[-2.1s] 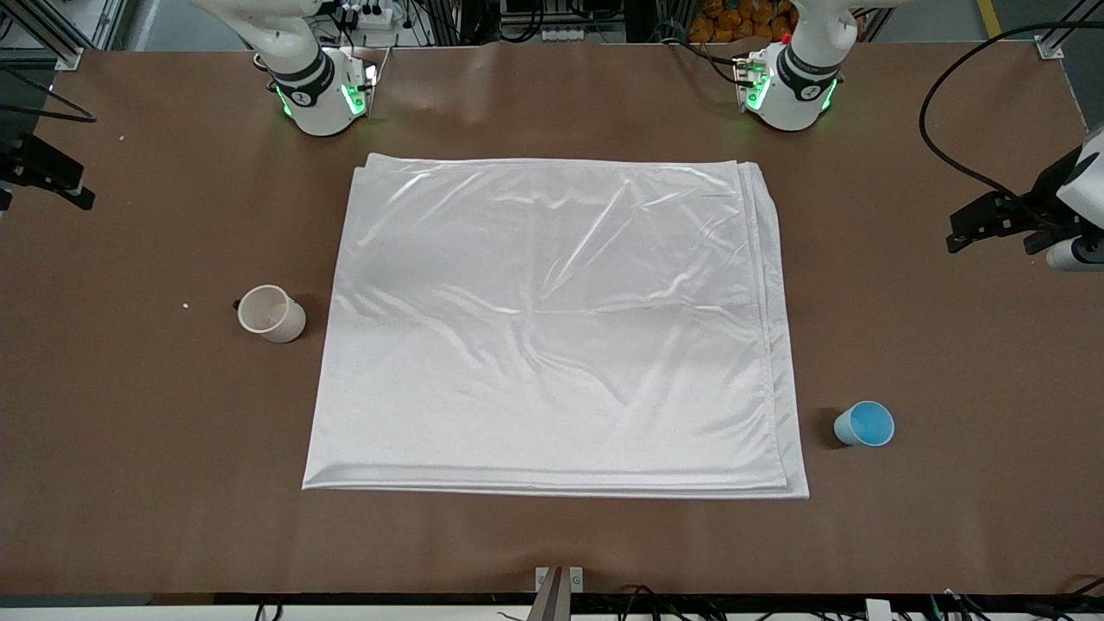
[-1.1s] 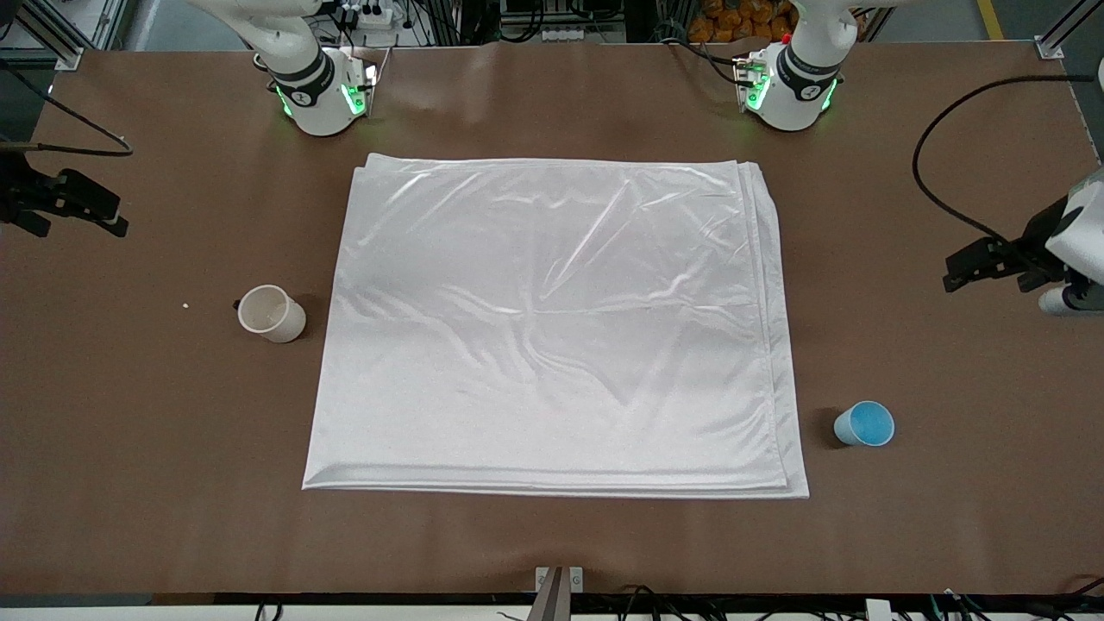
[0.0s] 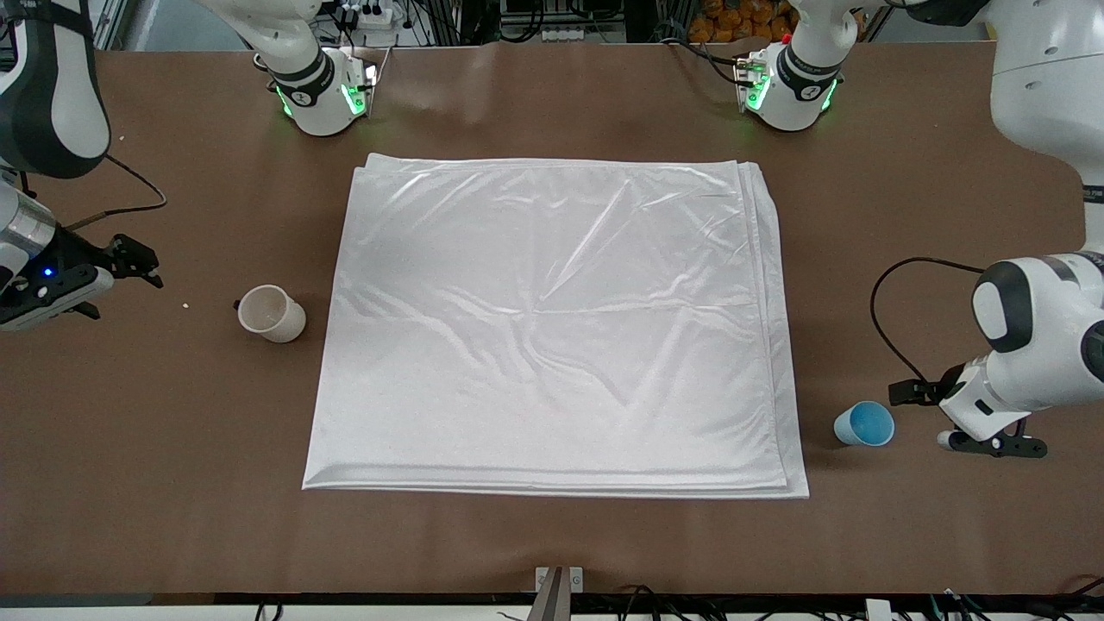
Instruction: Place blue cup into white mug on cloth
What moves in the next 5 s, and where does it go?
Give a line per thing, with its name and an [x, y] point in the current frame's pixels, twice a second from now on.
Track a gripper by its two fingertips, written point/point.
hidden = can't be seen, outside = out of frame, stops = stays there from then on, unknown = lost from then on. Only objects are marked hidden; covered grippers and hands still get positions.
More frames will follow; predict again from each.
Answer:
white mug: [271, 314] [271, 314] [271, 314] [271, 314] [271, 314] [271, 314] [275, 315] [311, 311] [393, 301] [465, 300] [531, 306]
blue cup: [864, 424] [864, 424] [864, 424] [867, 424] [873, 423] [881, 416] [859, 410] [841, 406] [830, 402] [787, 383] [723, 356]
robot's left gripper: [895, 402]/[948, 406] [871, 418]/[922, 423] [865, 422]/[915, 427] [876, 425]/[897, 427] [887, 430]/[890, 430] [897, 421]/[900, 421] [864, 410]/[867, 410] [862, 409]/[865, 409] [859, 408]/[862, 408] [803, 375]/[806, 374] [735, 352]/[738, 351]
robot's right gripper: [98, 312]/[156, 284] [140, 331]/[178, 289] [177, 335]/[201, 291] [201, 332]/[221, 289] [217, 328]/[234, 285] [231, 318]/[239, 296] [242, 314]/[245, 305] [254, 317]/[256, 308] [343, 305]/[346, 294] [447, 281]/[450, 271] [500, 301]/[503, 292]

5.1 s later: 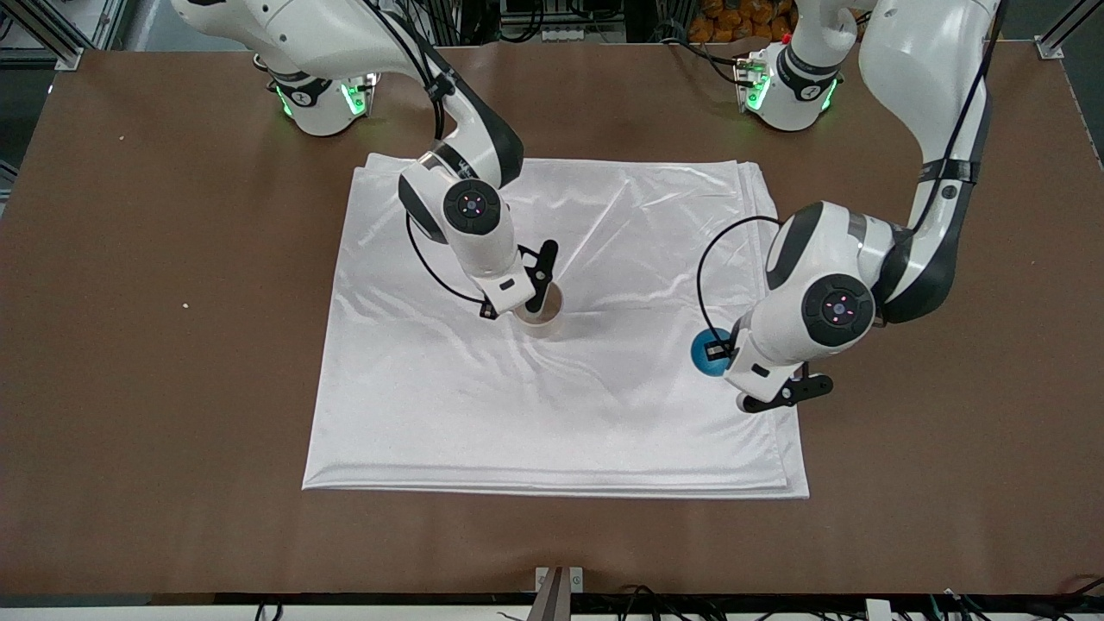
blue cup: [714, 352] [676, 337] [648, 326] [619, 315] [583, 305] [551, 303] [533, 307] [531, 309] [535, 309] hidden hidden
robot's left gripper: [727, 349]/[730, 348] [690, 334]/[692, 333] [654, 318]/[656, 317] [635, 310]/[638, 309] [606, 302]/[608, 300] [563, 299]/[565, 298] [547, 302]/[550, 301] [546, 299]/[548, 298] [548, 299]/[550, 298] [544, 307]/[562, 299] [532, 315]/[574, 296]
robot's right gripper: [501, 303]/[504, 294] [499, 310]/[501, 301] [499, 312]/[502, 299] [493, 327]/[504, 291] [414, 317]/[446, 271] [253, 291]/[311, 254] [146, 273]/[218, 255] [73, 256]/[146, 247] [59, 245]/[130, 248] [47, 242]/[118, 248] [36, 241]/[108, 248]

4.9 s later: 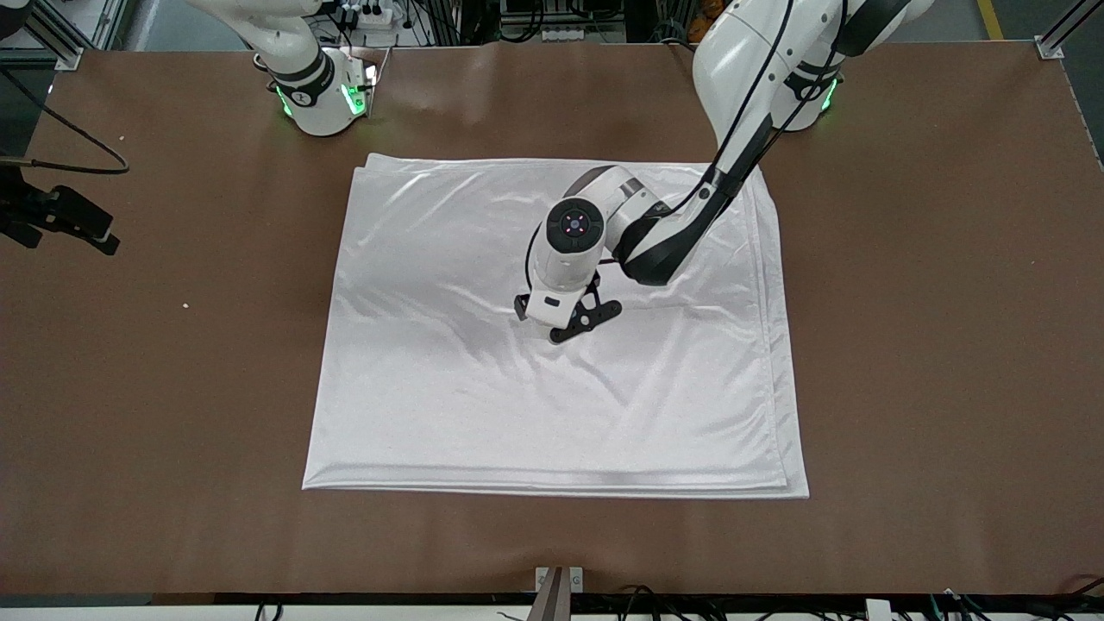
robot's left gripper: [533, 313]/[573, 294] [548, 331]/[590, 309] [625, 349]/[670, 332] [717, 363]/[767, 357] [835, 356]/[888, 357] [841, 332]/[895, 334] [863, 302]/[917, 303] [907, 279]/[967, 280] [951, 259]/[1023, 260] [977, 243]/[1052, 243] [955, 231]/[1031, 235]

